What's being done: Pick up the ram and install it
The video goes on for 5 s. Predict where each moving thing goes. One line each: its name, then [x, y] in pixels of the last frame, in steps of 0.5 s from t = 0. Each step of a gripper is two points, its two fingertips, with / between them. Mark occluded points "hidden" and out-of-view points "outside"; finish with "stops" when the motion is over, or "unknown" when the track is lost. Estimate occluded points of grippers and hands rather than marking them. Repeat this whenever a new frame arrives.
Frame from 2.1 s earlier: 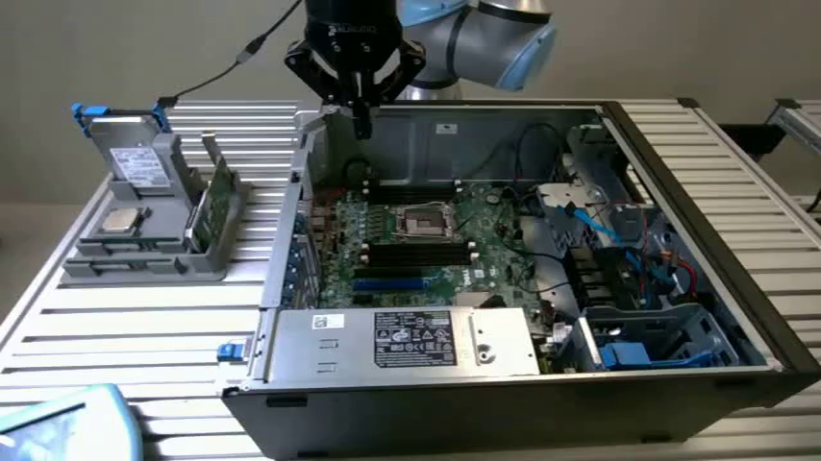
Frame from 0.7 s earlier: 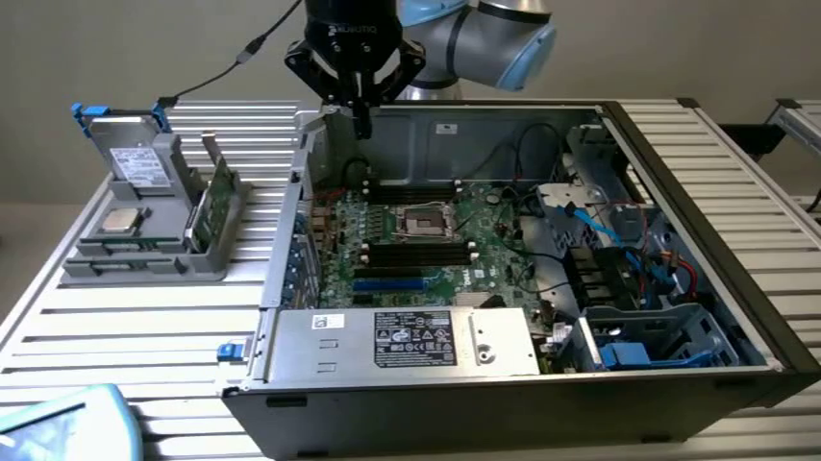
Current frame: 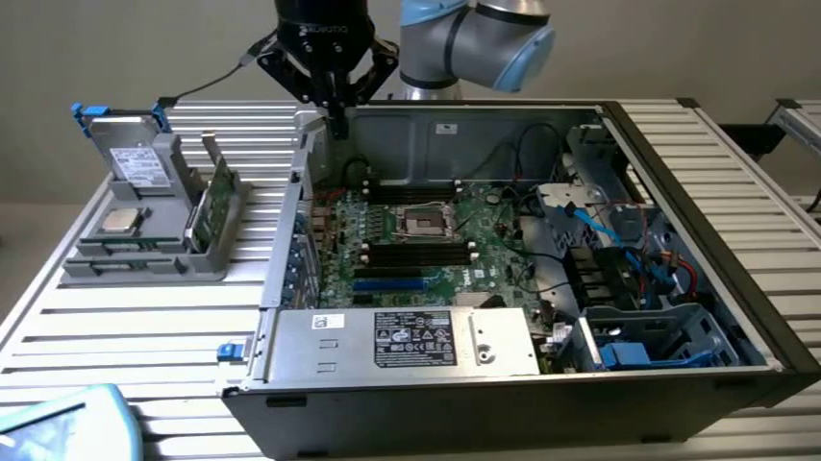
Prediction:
gripper: [341, 132]/[341, 132] [323, 133]/[322, 133] [309, 133]/[309, 133] [298, 133]/[297, 133] [280, 134]/[279, 134] [258, 135]/[258, 135] [237, 136]/[236, 136] [215, 137]/[215, 137] [194, 139]/[193, 139] [172, 140]/[171, 140] [150, 142]/[150, 142]

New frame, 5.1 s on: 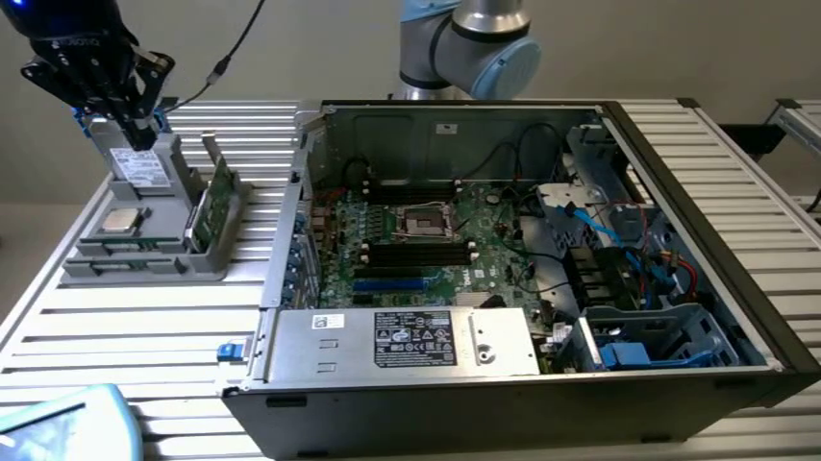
gripper: [146, 142]/[145, 142] [127, 144]/[127, 144] [117, 146]/[116, 146] [99, 148]/[98, 148] [86, 149]/[86, 149] [77, 149]/[76, 149] [69, 151]/[68, 151] stops

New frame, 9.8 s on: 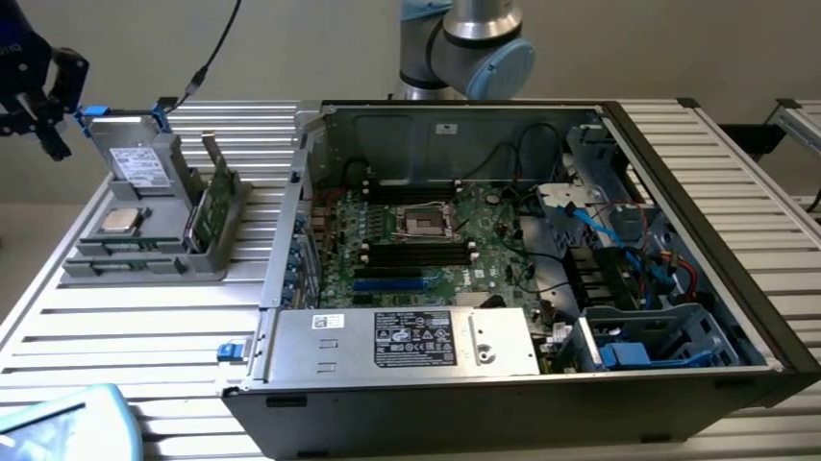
gripper: [59, 151]/[58, 151] [58, 151]/[57, 152] [57, 152]/[56, 152] [56, 152]/[55, 153] [55, 154]/[54, 154] [54, 155]/[53, 155] [53, 156]/[53, 157] [52, 157]/[52, 158] [52, 158]/[52, 158] [55, 155]/[49, 162] [58, 153]/[47, 166]

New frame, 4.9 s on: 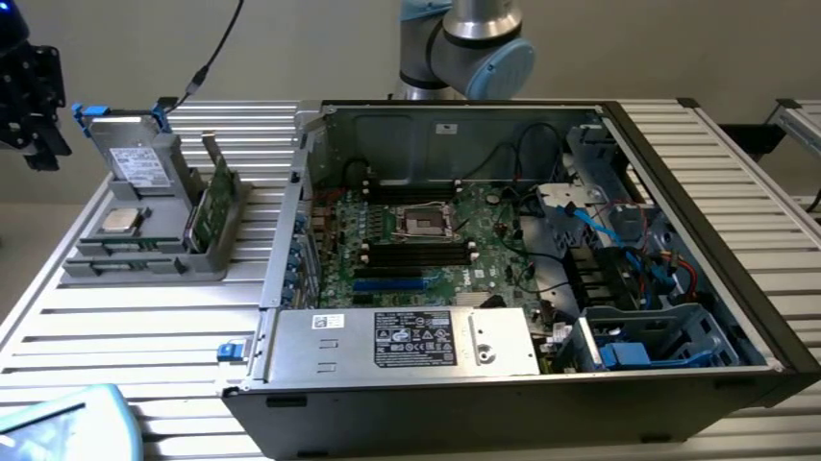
gripper: [57, 152]/[46, 165] [62, 158]/[51, 171] [66, 165]/[56, 178] [72, 172]/[63, 185] [81, 177]/[72, 190] [87, 181]/[78, 193] [93, 184]/[85, 197] [94, 190]/[86, 203] [96, 196]/[89, 209] [100, 201]/[92, 214] [104, 207]/[96, 220]

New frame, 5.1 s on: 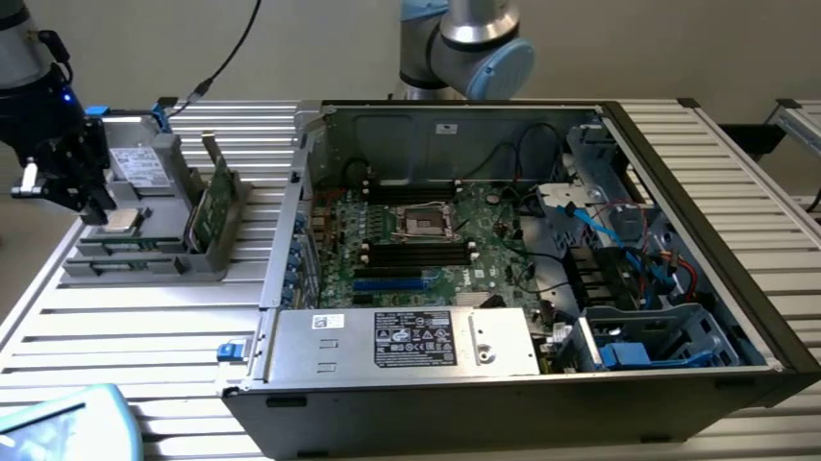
gripper: [105, 208]/[97, 221] [108, 213]/[101, 226] [113, 219]/[106, 231] [116, 224]/[110, 237] [120, 229]/[114, 242] [123, 235]/[117, 247] [127, 240]/[121, 252] [129, 245]/[124, 258] [132, 250]/[127, 262] stops

